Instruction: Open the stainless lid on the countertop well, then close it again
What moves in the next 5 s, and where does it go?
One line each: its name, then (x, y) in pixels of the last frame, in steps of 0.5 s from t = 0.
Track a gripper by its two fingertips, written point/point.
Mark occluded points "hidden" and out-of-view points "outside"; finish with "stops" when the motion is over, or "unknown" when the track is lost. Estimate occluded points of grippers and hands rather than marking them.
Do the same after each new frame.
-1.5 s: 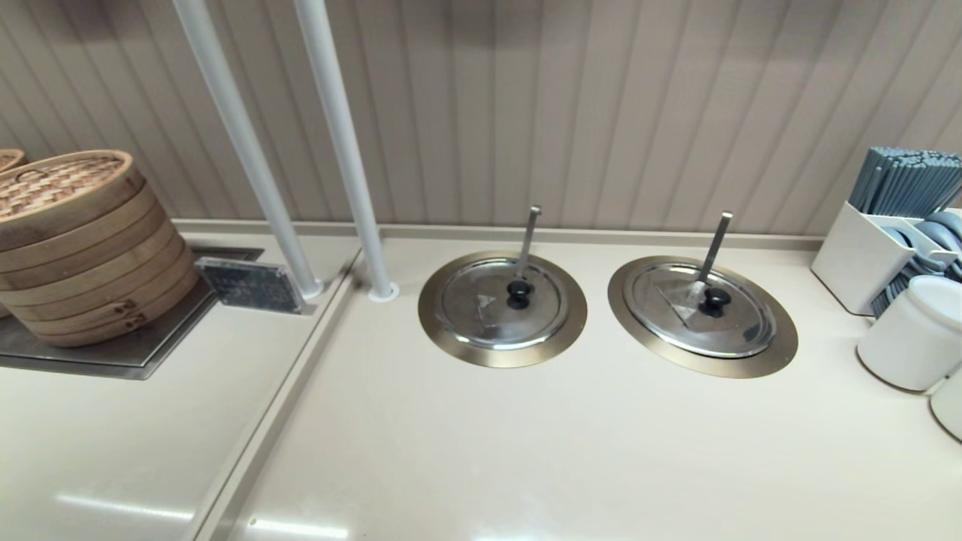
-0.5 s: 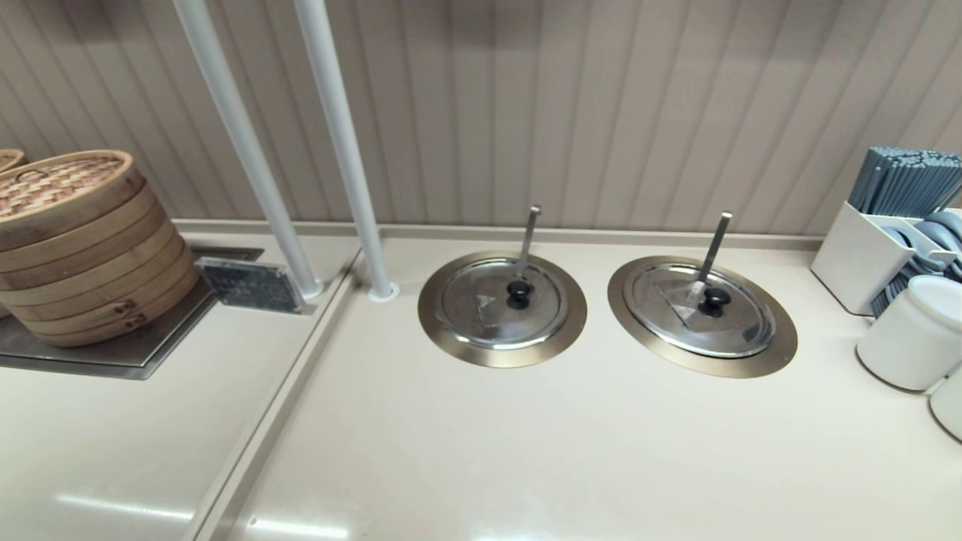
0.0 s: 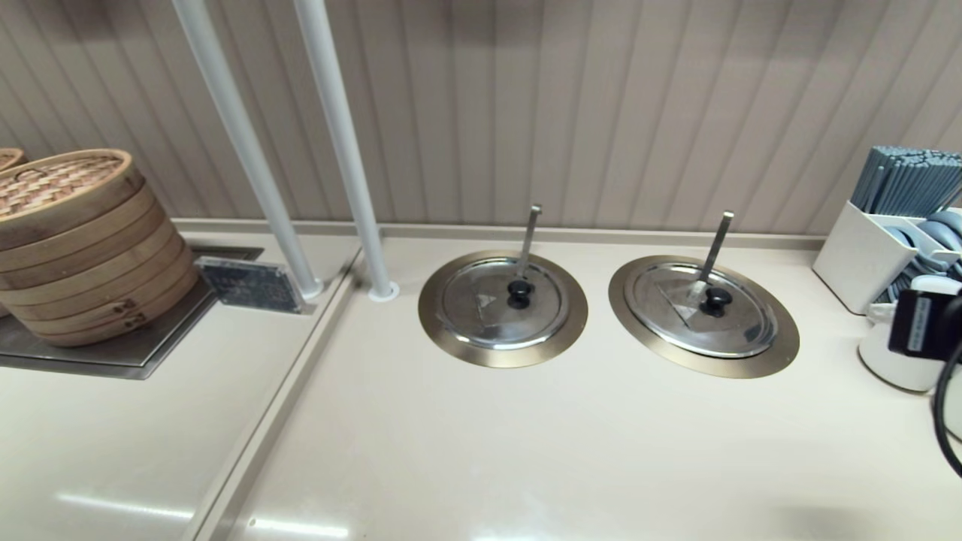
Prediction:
robot's right gripper: (888, 318)/(890, 319) (782, 299)/(784, 299) (746, 287)/(747, 287) (741, 290)/(742, 290) (744, 289)/(745, 289) (751, 289)/(752, 289) (749, 291)/(751, 291) (746, 291)/(752, 292) (726, 293)/(768, 298) (706, 299)/(761, 306) (707, 290)/(766, 299)

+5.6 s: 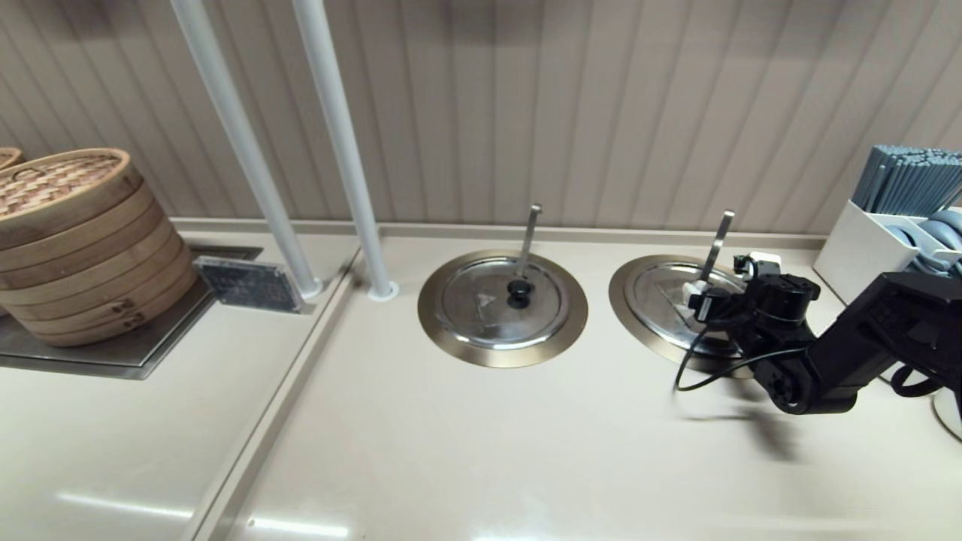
robot's right gripper: (698, 291)/(757, 300) (691, 292)/(749, 301) (685, 291)/(742, 299) (683, 288)/(740, 298) (681, 286)/(738, 296) (682, 278)/(740, 289) (678, 273)/(737, 284) (673, 268)/(732, 280) (661, 269)/(722, 279) (645, 279)/(705, 287) (638, 277)/(699, 285)

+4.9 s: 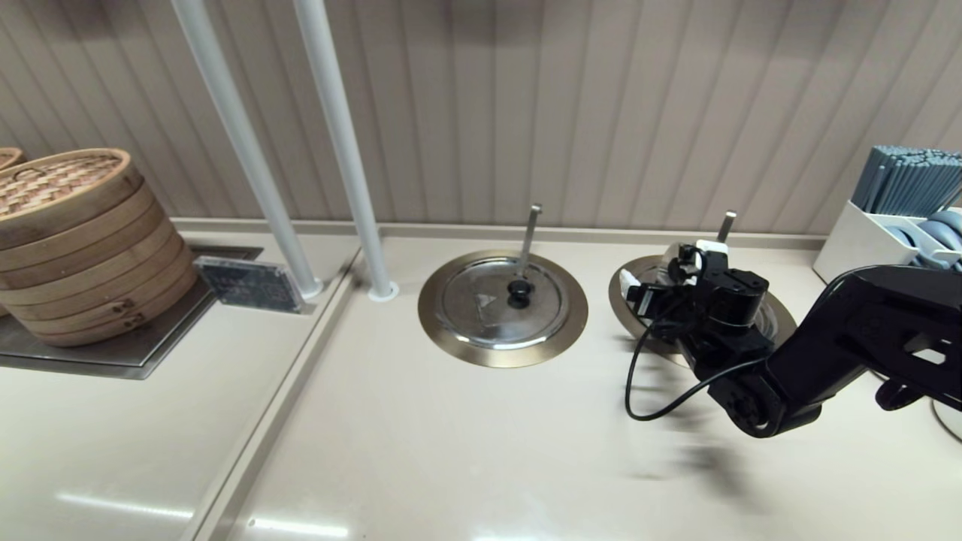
robot's right gripper: (638, 277)/(700, 285) (632, 276)/(694, 284) (634, 278)/(698, 285) (606, 271)/(673, 276) (642, 249)/(711, 256) (712, 235)/(787, 240) (746, 260)/(821, 267) (765, 241)/(833, 249) (740, 251)/(803, 262) (728, 237)/(784, 246) (721, 243)/(771, 253)

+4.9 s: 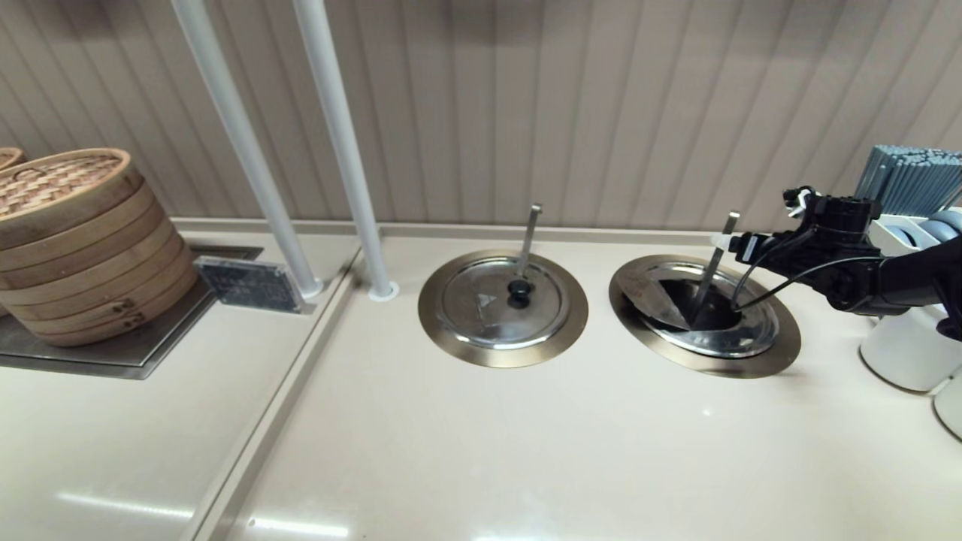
robot's right gripper: (722, 242)/(773, 253) (718, 246)/(764, 258) (713, 249)/(752, 266) (704, 249)/(743, 266) (694, 247)/(735, 263) (693, 250)/(734, 266) (707, 247)/(726, 255) (718, 248)/(718, 248) (728, 234)/(729, 234) (735, 229)/(736, 230) (733, 241)/(734, 241)

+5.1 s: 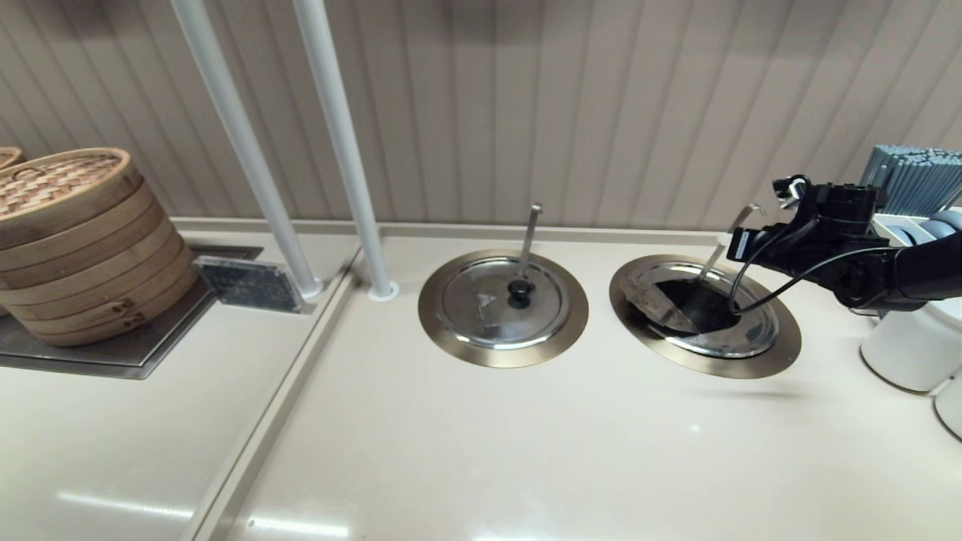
long-handled metal ladle: (705, 272) (709, 273) (703, 261) (701, 261) (707, 260) (714, 258) (716, 263) (716, 265) (721, 263) (717, 270) (725, 276)
robot's right gripper: (735, 242)/(736, 242) (750, 234)/(751, 234) (739, 221)/(740, 221) (738, 218)/(739, 219) (752, 207)/(753, 207) (758, 204)/(759, 204) (747, 221)/(748, 221) (743, 236)/(744, 236) (744, 237)/(745, 238) (734, 241)/(758, 245) (723, 251)/(763, 258)

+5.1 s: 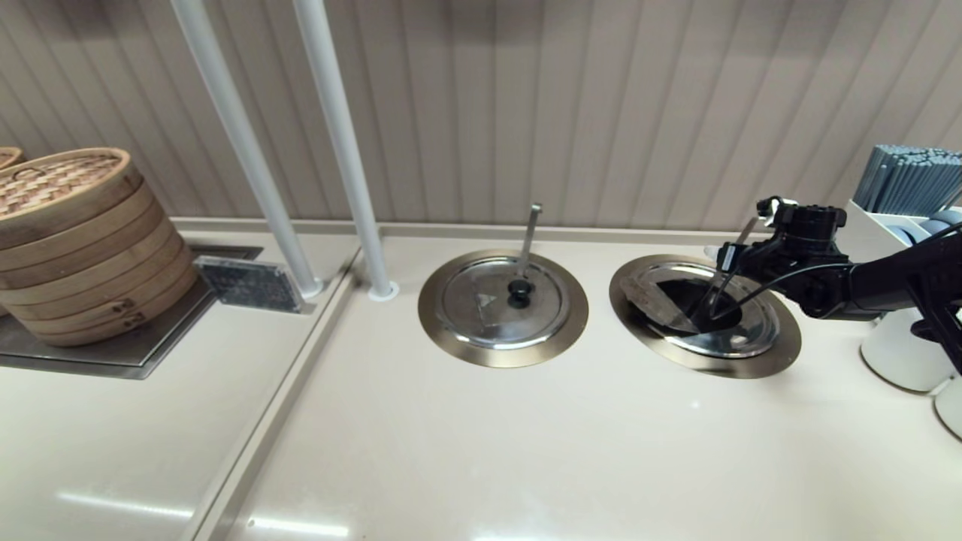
long-handled metal ladle: (726, 277) (716, 282) (706, 287) (706, 287) (710, 281) (717, 270) (723, 256) (730, 250) (732, 260) (719, 247) (743, 252)
robot's right gripper: (721, 253)/(762, 260) (708, 248)/(748, 255) (699, 260)/(737, 266) (708, 259)/(731, 263) (724, 248)/(726, 248) (728, 243)/(730, 244) (722, 225)/(724, 226) (742, 216)/(744, 216) (732, 229)/(735, 229) (733, 215)/(735, 215) (746, 223)/(748, 223)

